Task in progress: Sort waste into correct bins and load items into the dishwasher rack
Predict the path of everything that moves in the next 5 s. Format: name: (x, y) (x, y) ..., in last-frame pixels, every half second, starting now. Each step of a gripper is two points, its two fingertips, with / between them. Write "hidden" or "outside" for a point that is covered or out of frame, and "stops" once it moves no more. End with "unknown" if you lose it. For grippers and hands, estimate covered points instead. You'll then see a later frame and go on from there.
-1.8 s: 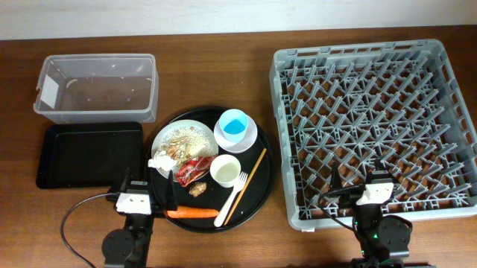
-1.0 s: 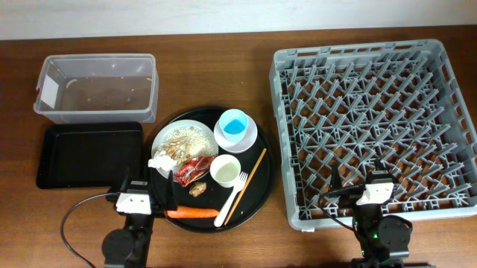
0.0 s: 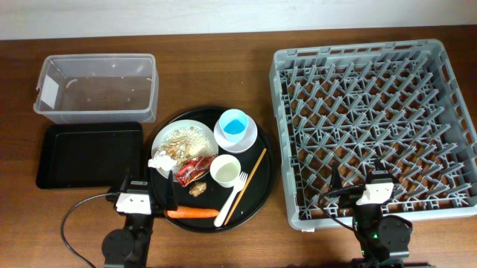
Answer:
crumpled white napkin: (162, 161) (162, 161) (162, 161) hidden hidden hidden hidden hidden hidden (124, 92) (120, 104)
robot's left gripper: (130, 169)/(170, 172) (130, 173)/(170, 176) (129, 172)/(169, 174) (154, 167)/(190, 166) (164, 158)/(168, 158) (123, 85)/(124, 85) (125, 84)/(146, 80) (89, 148)/(107, 137) (92, 113)/(92, 113) (123, 89)/(143, 80) (125, 95)/(139, 88)
robot's right gripper: (335, 163)/(375, 160) (335, 164)/(373, 162) (331, 161)/(370, 161) (325, 169)/(363, 168) (325, 172)/(363, 172) (325, 172)/(362, 172) (325, 172)/(362, 172) (324, 174)/(362, 174) stops

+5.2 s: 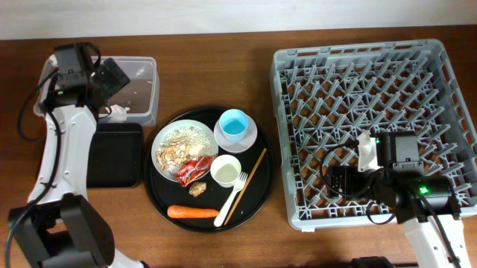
red wrapper: (195, 170) (195, 170) (198, 164) (200, 162) (172, 129) (127, 75) (136, 86) hidden (145, 97) (145, 97) hidden
blue cup: (233, 125) (233, 125) (233, 125) (233, 125) (233, 125) (233, 125) (233, 125) (227, 117) (258, 126) (284, 131) (330, 136)
robot's left gripper: (88, 97)/(118, 75) (167, 187)/(203, 183) (185, 176)/(194, 175) (179, 173)/(194, 170) (184, 168)/(185, 168) (117, 100)/(117, 100) (117, 100)/(140, 88) (226, 124)/(227, 124) (248, 111)/(248, 111) (274, 122)/(274, 122) (274, 122)/(274, 122)
robot's right gripper: (325, 179)/(363, 180) (325, 180)/(363, 180) (325, 180)/(363, 180) (325, 180)/(363, 180) (326, 180)/(363, 181) (326, 180)/(364, 181) (327, 180)/(364, 181) (327, 180)/(364, 181) (299, 147)/(308, 132) (293, 152)/(294, 136) (293, 144)/(293, 128)

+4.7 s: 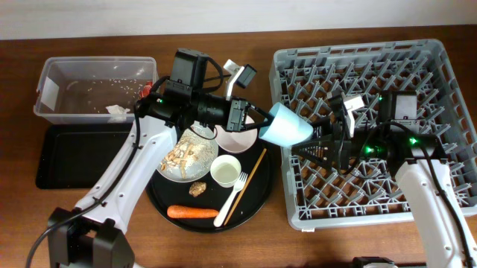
blue cup: (285, 127) (369, 145) (449, 165) (438, 171) (436, 170) hidden hidden hidden hidden (438, 170) (438, 170)
white cup: (225, 170) (225, 170) (225, 170) (225, 170) (225, 170) (244, 153) (266, 132) (312, 124) (386, 128) (441, 132) (442, 131)
robot's left gripper: (274, 121)/(274, 121) (268, 120)/(273, 122) (180, 136)/(191, 136) (180, 136)/(191, 136) (206, 170)/(220, 171) (228, 98)/(228, 98) (259, 115)/(259, 115) (193, 144)/(202, 144) (184, 143)/(194, 143) (183, 143)/(195, 143) (123, 155)/(148, 146)
robot's right gripper: (293, 148)/(293, 134) (292, 140)/(294, 129) (443, 160)/(463, 176) (435, 151)/(463, 180) (341, 142)/(373, 149) (318, 138)/(339, 133) (282, 133)/(279, 112) (330, 119)/(346, 120) (448, 118)/(464, 133) (411, 119)/(439, 144) (238, 122)/(268, 108)

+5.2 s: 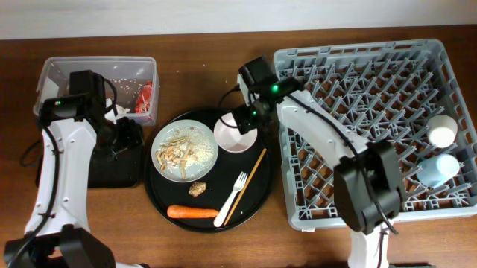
red wrapper: (145, 97) (145, 97) (145, 97) (145, 97) (145, 97) (145, 97) (145, 97) (145, 97) hidden (145, 85) (145, 85)
pale pink bowl: (236, 132) (237, 136) hidden (422, 77) (402, 89) hidden hidden hidden hidden hidden hidden
grey plate: (185, 150) (185, 150) (185, 150) (185, 150) (185, 150) (185, 150) (181, 151) (162, 151) (127, 144) (115, 143) (104, 144)
rice and food scraps: (183, 150) (183, 150) (183, 150) (183, 150) (183, 150) (183, 150) (180, 151) (161, 153) (124, 147) (109, 155) (103, 160)
white plastic fork: (231, 199) (231, 199) (231, 199) (231, 199) (231, 199) (231, 199) (232, 196) (235, 187) stops
wooden chopstick: (245, 187) (245, 187) (245, 187) (245, 187) (245, 187) (245, 187) (245, 183) (242, 170) stops
orange carrot: (192, 212) (192, 212) (192, 212) (192, 212) (192, 212) (192, 212) (195, 213) (206, 215) stops
robot's left gripper: (115, 157)/(140, 145) (114, 156)/(140, 144) (114, 156)/(140, 144) (114, 156)/(140, 144) (115, 155)/(141, 143) (177, 141)/(204, 138) (207, 173)/(210, 173) (200, 158)/(200, 158) (158, 137)/(158, 137) (133, 127)/(133, 127) (99, 124)/(99, 124)
robot's right gripper: (238, 123)/(261, 114) (255, 128)/(256, 128) (467, 82)/(467, 82) (447, 76)/(447, 76) (386, 107)/(420, 105) (320, 129)/(359, 130) (324, 129)/(364, 131) (325, 131)/(364, 133) stops

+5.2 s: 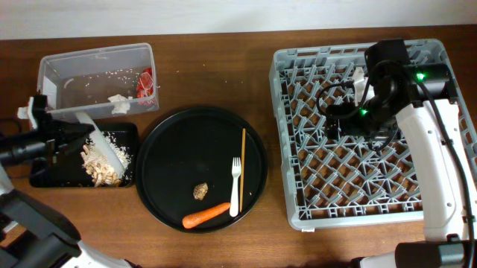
grey plate: (101, 144) (146, 141) (203, 147) (214, 148) (219, 136) (229, 111) hidden hidden (337, 105) (328, 106) (318, 106)
white plastic fork: (235, 187) (236, 186) (239, 184) (240, 184) (242, 182) (247, 179) stops
robot's left gripper: (96, 126)/(96, 126) (187, 139)/(187, 139) (209, 161)/(231, 165) (99, 148)/(135, 134) (98, 149)/(136, 135) (98, 149)/(136, 135) (98, 149)/(136, 135) (98, 148)/(136, 134) (98, 148)/(136, 134) (99, 151)/(139, 136) (123, 182)/(159, 168)
robot's right gripper: (327, 134)/(367, 135) (327, 134)/(367, 135) (327, 137)/(368, 138) (224, 146)/(258, 135) (244, 154)/(249, 153) (292, 95)/(292, 95) (370, 79)/(371, 79) (310, 99)/(319, 98) (379, 112)/(385, 114) (371, 113)/(390, 116) (243, 170)/(260, 157)

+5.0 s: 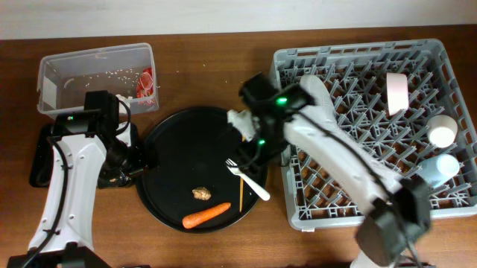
grey plate: (318, 106) (318, 106) (318, 106) (318, 106) (318, 106) (323, 104) (332, 100) (340, 95) (332, 95) (325, 95) (319, 95)
white plastic fork: (247, 179) (250, 179) (286, 151) (296, 156) (296, 171) (297, 177) stops
wooden chopstick: (242, 170) (242, 173) (241, 174) (241, 174) (241, 174) (256, 173) (279, 172) (303, 170) stops
robot's left gripper: (123, 182)/(159, 168) (123, 180)/(159, 167) (123, 180)/(159, 167) (123, 180)/(159, 167) (123, 180)/(159, 167) (123, 180)/(159, 167) (123, 179)/(159, 166) (123, 179)/(159, 166) (123, 178)/(159, 165) (123, 178)/(159, 165) (186, 203)/(217, 187)
robot's right gripper: (243, 170)/(260, 157) (247, 191)/(257, 184) (281, 143)/(281, 143) (305, 160)/(307, 160) (283, 144)/(298, 142) (239, 170)/(253, 169) (284, 144)/(285, 144) (299, 157)/(311, 156) (395, 112)/(395, 112) (396, 141)/(400, 142) (366, 166)/(378, 169)

